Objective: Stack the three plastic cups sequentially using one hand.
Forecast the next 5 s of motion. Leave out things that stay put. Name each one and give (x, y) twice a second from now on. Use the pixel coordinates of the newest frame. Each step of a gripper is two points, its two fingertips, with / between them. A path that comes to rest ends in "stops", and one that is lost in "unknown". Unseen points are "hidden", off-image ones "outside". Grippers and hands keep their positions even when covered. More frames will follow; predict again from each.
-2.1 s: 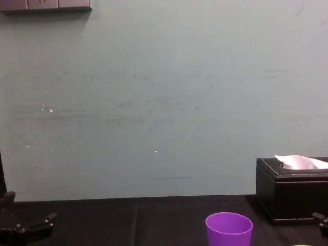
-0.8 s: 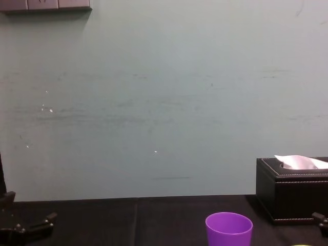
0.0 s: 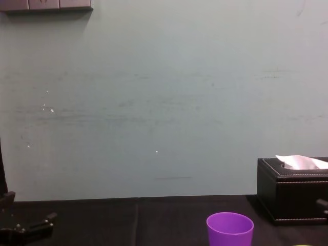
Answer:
yellow-green plastic cup: (301, 245) (301, 245) (301, 245) (301, 245) (301, 245) (301, 245) (301, 245) (301, 245) (300, 245) (295, 223) (260, 187)
right gripper: (319, 203)/(327, 189) outside outside outside outside outside outside outside outside (272, 230)/(302, 215) (241, 192)/(267, 178)

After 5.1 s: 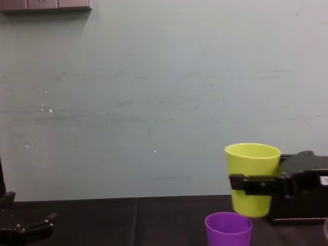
yellow-green plastic cup: (252, 179) (231, 170) (231, 183) (229, 189) (228, 204) (229, 222) (229, 229) stops
right gripper: (233, 182)/(258, 169) (213, 171)/(236, 160) (213, 183)/(236, 172) (211, 190)/(233, 178) (210, 195)/(233, 180) (209, 199)/(234, 181) (210, 199)/(236, 179) (222, 206)/(246, 181) (272, 232)/(291, 219) outside outside

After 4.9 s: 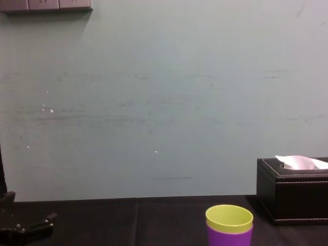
blue plastic cup: hidden hidden hidden hidden hidden hidden hidden hidden hidden (182, 240) (194, 215)

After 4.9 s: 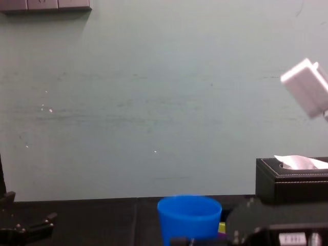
blue plastic cup: (190, 224) (211, 180) (226, 179) (227, 184) (228, 192) (229, 219) (229, 224) stops
right gripper: (174, 245)/(201, 226) (198, 182)/(221, 166) (213, 181)/(235, 166) (213, 186)/(235, 170) (214, 189)/(235, 173) (212, 191)/(235, 170) (224, 186)/(251, 165) (261, 189)/(295, 173) (289, 207)/(327, 194) (288, 212)/(327, 198) (288, 213)/(327, 198)

